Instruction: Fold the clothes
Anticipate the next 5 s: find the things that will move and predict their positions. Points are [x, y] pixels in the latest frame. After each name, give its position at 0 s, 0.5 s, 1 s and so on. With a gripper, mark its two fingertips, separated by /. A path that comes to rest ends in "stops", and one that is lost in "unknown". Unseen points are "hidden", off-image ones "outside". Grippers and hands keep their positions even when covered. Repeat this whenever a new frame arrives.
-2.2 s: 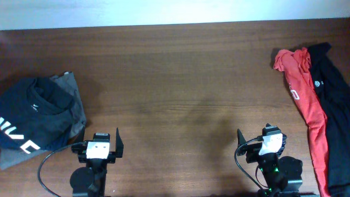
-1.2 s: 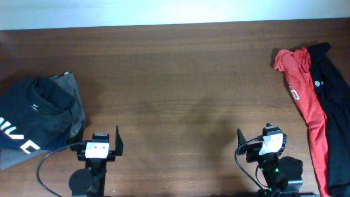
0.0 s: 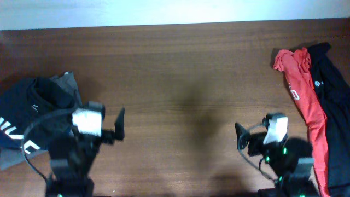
black T-shirt with white logo: [336, 116] [336, 116] [336, 116] [336, 116] [336, 106] [317, 77] [262, 63] [221, 74] [215, 78] [209, 76] [199, 63]
robot's left gripper: [87, 101]/[120, 106] [95, 60]/[125, 69] [101, 66]/[130, 75] [102, 67]/[130, 76] [101, 66]/[130, 75] [99, 59]/[129, 69] [99, 58]/[129, 68] [125, 63]/[148, 81] [175, 81]/[189, 104] [174, 72]/[174, 72] [136, 35]/[136, 35]
robot's right gripper: [237, 123]/[264, 119] [238, 92]/[264, 95] [315, 56]/[334, 77] [324, 82]/[334, 101] [331, 76]/[331, 76] outside [280, 3]/[280, 3] [246, 13]/[246, 13] [226, 18]/[226, 18] [226, 23]/[226, 23] [257, 22]/[258, 22]

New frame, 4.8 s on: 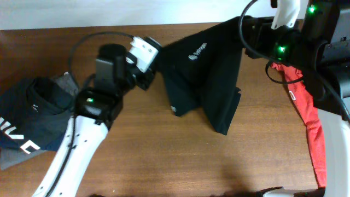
black T-shirt with white logo: [205, 72] [190, 50] [189, 97] [214, 50] [199, 55] [193, 72] [193, 78] stops
robot's left gripper: [146, 52]/[146, 52] [112, 23]/[112, 23] [105, 24]/[105, 24] outside [147, 15]/[150, 17] [123, 26]/[144, 36] [135, 46]/[154, 56] [133, 45]/[155, 57] [131, 45]/[153, 57] [117, 42]/[141, 54] [78, 36]/[109, 41]
robot's right gripper: [245, 25]/[246, 24] [285, 30]/[285, 30] [296, 50]/[298, 49] outside [256, 52]/[264, 50] [242, 68]/[266, 61] [233, 70]/[249, 71] [223, 91]/[239, 91] [223, 98]/[228, 98] [197, 92]/[197, 92] [150, 133]/[152, 130]

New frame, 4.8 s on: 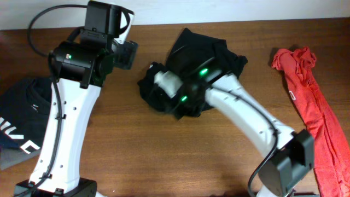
black T-shirt with white logo: [191, 75] [191, 78] [187, 83] [187, 83] [187, 83] [188, 83] [190, 83] [191, 84] [191, 84] [191, 84] [195, 85]
robot's left gripper: [96, 40]/[123, 48] [75, 38]/[109, 43] [114, 55]/[139, 62] [140, 67]/[160, 75] [137, 77]/[157, 85] [143, 91]/[162, 99] [147, 94]/[165, 102] [147, 93]/[166, 101] [147, 95]/[165, 103] [148, 103]/[166, 112] [161, 125]/[175, 134]
robot's right gripper: [166, 115]/[166, 114] [156, 123]/[161, 117] [219, 68]/[234, 70] [226, 56]/[237, 62] [228, 63]/[237, 69] [231, 63]/[240, 69] [235, 63]/[245, 68] [241, 63]/[248, 68] [240, 67]/[245, 70] [245, 68]/[245, 68] [253, 52]/[254, 52]

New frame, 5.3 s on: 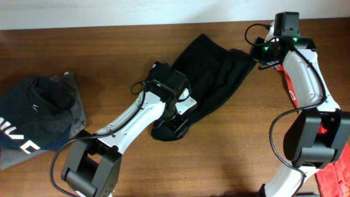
black T-shirt with white logo: [198, 85] [198, 85] [197, 85] [197, 85] [196, 85] [196, 84] [196, 74] [184, 70] [178, 83] [176, 89] [175, 95]
robot's left gripper: [169, 120]/[183, 132] [171, 129]/[184, 141] [178, 133]/[187, 146] [175, 125]/[184, 140] [176, 126]/[182, 139] [181, 130]/[181, 130] [159, 88]/[159, 88] [99, 48]/[99, 48] [117, 59]/[117, 59] [127, 68]/[127, 68] [127, 67]/[127, 67]
robot's right gripper: [253, 55]/[253, 55] [253, 56]/[253, 56] [252, 56]/[252, 56] [251, 56]/[251, 56] [250, 55]/[250, 55] [248, 55]/[248, 55] [256, 53]/[257, 53] [269, 60]/[269, 60] [257, 77]/[259, 78] [246, 96]/[248, 97] [231, 102]/[237, 103]

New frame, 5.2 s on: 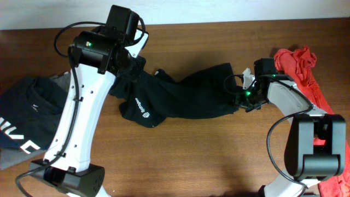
black T-shirt with white logo: [174, 97] [174, 97] [174, 97] [174, 96] [175, 92] [192, 93] [192, 94] [189, 44] [182, 44] [182, 89] [182, 89]
robot's left gripper: [127, 67]/[127, 67] [127, 67]/[127, 67] [127, 67]/[127, 67] [127, 67]/[127, 67] [119, 64]/[119, 64] [63, 59]/[63, 59] [83, 31]/[83, 31] outside [108, 32]/[108, 32] [102, 44]/[124, 64] [90, 47]/[121, 59]
robot's right gripper: [229, 102]/[235, 104] [224, 105]/[230, 106] [225, 105]/[231, 106] [227, 103]/[227, 103] [262, 78]/[263, 78] [300, 68]/[300, 68] [302, 52]/[302, 52] [282, 6]/[283, 6] [284, 46]/[284, 46] [271, 76]/[283, 76] [254, 83]/[267, 84]

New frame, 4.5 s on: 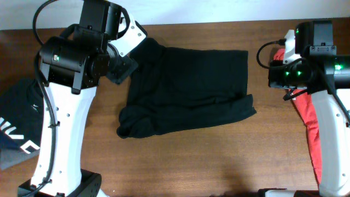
black T-shirt with white logo: [182, 89] [182, 89] [182, 89] [182, 89] [182, 89] [188, 93] [192, 96] [193, 97] [193, 97] [192, 98] [191, 99]
robot's left gripper: [102, 44]/[124, 64] [90, 47]/[121, 59] [107, 64]/[130, 69] [108, 64]/[131, 68] [108, 64]/[131, 68] [107, 64]/[131, 68] [103, 69]/[126, 73] [93, 81]/[118, 84] [127, 133]/[144, 131] [139, 145]/[139, 145] [138, 146]/[138, 146]
robot's right gripper: [271, 76]/[283, 76] [254, 83]/[267, 84] [241, 106]/[251, 107] [241, 106]/[251, 108] [242, 112]/[247, 113] [260, 107]/[260, 107] [273, 124]/[273, 124] [272, 122]/[272, 122] [271, 120]/[272, 120] stops

